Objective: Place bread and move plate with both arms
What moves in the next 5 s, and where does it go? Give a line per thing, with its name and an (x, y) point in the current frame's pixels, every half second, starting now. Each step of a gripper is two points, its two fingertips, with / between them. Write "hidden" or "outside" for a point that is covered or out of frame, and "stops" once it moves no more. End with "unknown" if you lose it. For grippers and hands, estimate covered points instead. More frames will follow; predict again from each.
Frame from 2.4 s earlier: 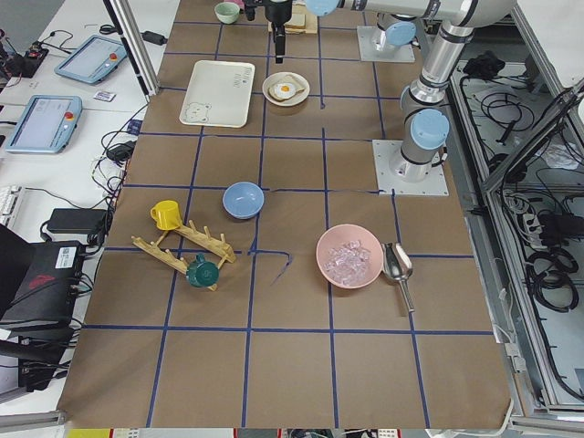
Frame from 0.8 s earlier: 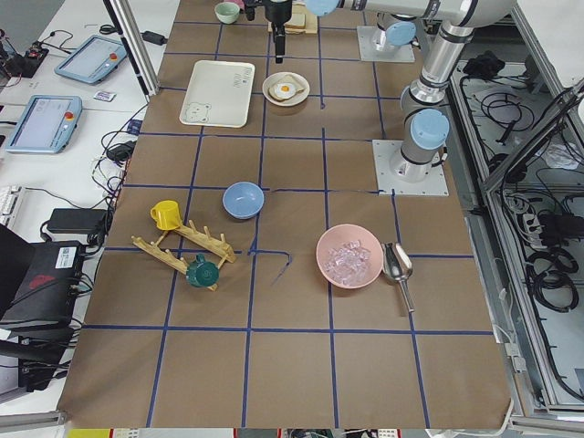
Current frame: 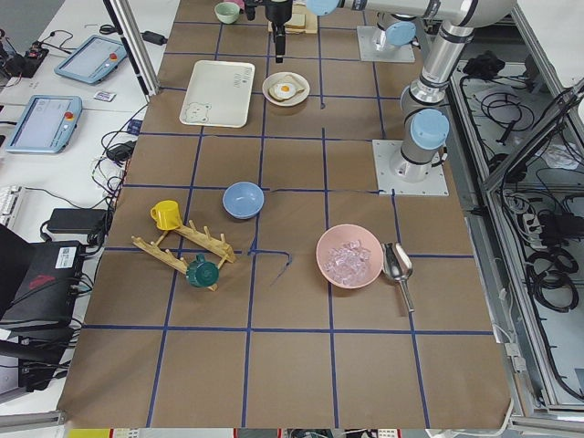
robot's right gripper: outside outside outside outside outside (280, 3)/outside (276, 12)/(282, 0) (274, 15)/(280, 4) (276, 20)/(282, 11) (280, 24)/(285, 16) (282, 26)/(286, 19)

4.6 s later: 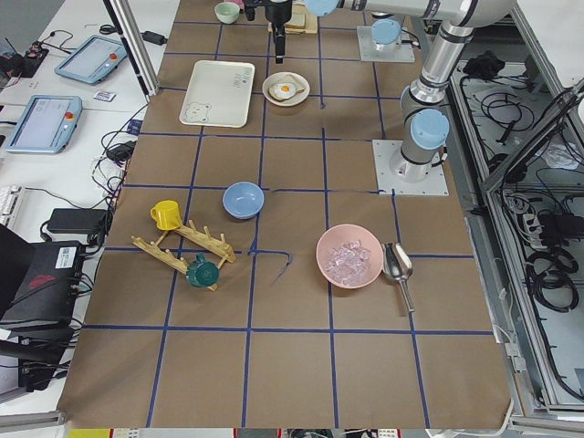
loose bread slice: (295, 20) (295, 20) (295, 20) (295, 20) (294, 19) (294, 17) (292, 13) (292, 12) (293, 13) (296, 26) (292, 49)
robot's right gripper: (281, 24)/(285, 17) (283, 26)/(286, 19) (286, 26)/(287, 23) (285, 24)/(286, 23) (285, 20)/(285, 20) (285, 9)/(285, 9) (284, 1)/(285, 0) outside outside (288, 13)/(289, 12) (285, 37)/(285, 36)

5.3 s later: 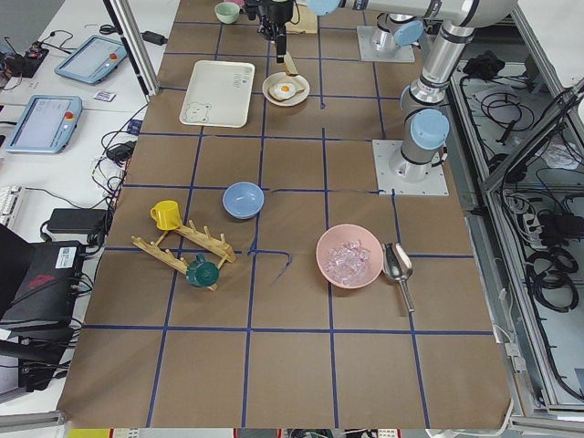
loose bread slice: (288, 63) (287, 70) (285, 74) (284, 76) (282, 79) stops
robot's left gripper: (280, 63)/(278, 45) (280, 64)/(278, 45) (280, 64)/(277, 45) (279, 64)/(276, 45) (278, 65)/(276, 46) (281, 65)/(278, 47) (284, 66)/(281, 47) (284, 71)/(282, 52) (287, 85)/(284, 67) (290, 103)/(287, 87) (295, 116)/(288, 100)
robot's right gripper: (281, 49)/(281, 49) (280, 59)/(280, 59) (280, 65)/(281, 64) (279, 69)/(280, 69) (271, 73)/(272, 73) (266, 74)/(272, 70) (257, 43)/(267, 33) (271, 9)/outside outside outside outside

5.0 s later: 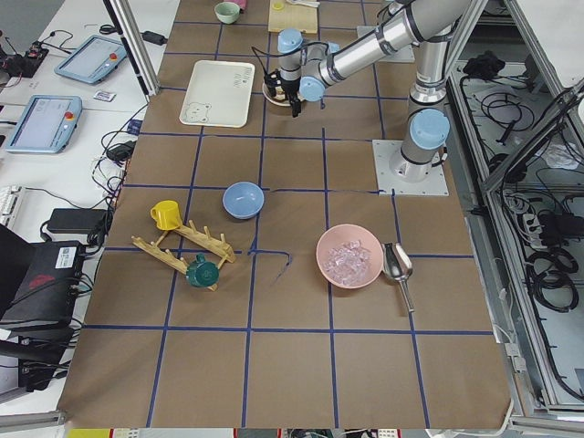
loose bread slice: (283, 83) (282, 84) (281, 85) (276, 84) (267, 81) (248, 76) (229, 70) (217, 77) (214, 80) stops
round cream plate: (286, 89) (285, 90) (283, 91) (279, 90) (270, 86) (251, 80) (232, 74) (219, 81) (217, 85) stops
bread slice with fried egg: (286, 89) (285, 89) (283, 90) (279, 89) (270, 86) (251, 80) (232, 74) (219, 81) (217, 85) stops
robot's left gripper: (295, 116)/(288, 100) (298, 115)/(289, 100) (294, 113)/(290, 105) (289, 108)/(288, 106) (279, 99)/(279, 99) (264, 95)/(264, 94) (239, 91)/(239, 90) (224, 96)/(224, 96) (221, 104)/(221, 103) (225, 105)/(222, 90) (246, 77)/(242, 58)

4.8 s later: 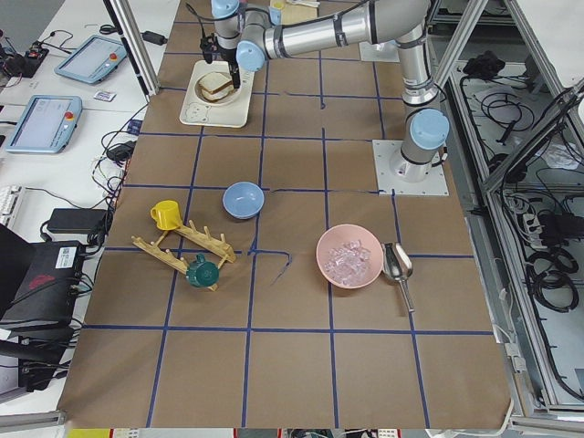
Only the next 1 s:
robot's left gripper: (236, 89)/(232, 69) (273, 59)/(268, 40) (284, 60)/(285, 41)

